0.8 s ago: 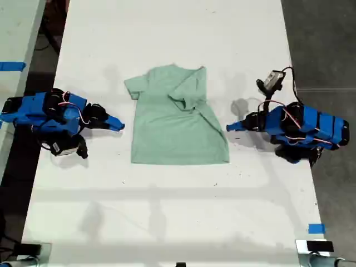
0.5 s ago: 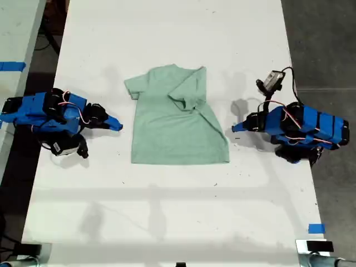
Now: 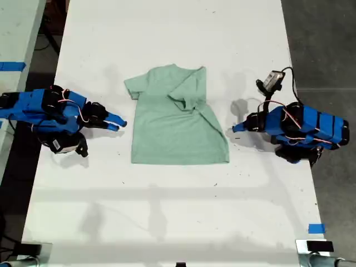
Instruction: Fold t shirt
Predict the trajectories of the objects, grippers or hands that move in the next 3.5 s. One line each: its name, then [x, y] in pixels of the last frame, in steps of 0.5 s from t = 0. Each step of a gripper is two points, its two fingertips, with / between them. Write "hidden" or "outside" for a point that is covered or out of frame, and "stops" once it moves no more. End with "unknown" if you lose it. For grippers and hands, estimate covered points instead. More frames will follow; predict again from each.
robot's left gripper: [121, 128]/[117, 130] [141, 105]/[132, 106] [136, 81]/[126, 83] [133, 93]/[125, 94] [145, 77]/[144, 77] [164, 97]/[158, 97] [161, 76]/[155, 75] [119, 107]/[119, 107]

